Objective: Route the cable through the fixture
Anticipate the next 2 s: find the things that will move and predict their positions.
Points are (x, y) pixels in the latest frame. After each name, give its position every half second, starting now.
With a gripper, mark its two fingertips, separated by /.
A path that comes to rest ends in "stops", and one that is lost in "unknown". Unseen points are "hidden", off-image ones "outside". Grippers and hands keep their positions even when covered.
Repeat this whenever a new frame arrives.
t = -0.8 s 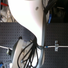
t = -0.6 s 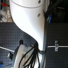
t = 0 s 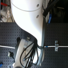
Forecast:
white cable: (33, 52) (33, 53) (32, 54) (32, 54) (31, 54)
robot gripper: (26, 50)/(25, 51) (23, 48)/(23, 49) (21, 46)/(21, 47) (19, 44)/(18, 45) (17, 42)/(17, 43)

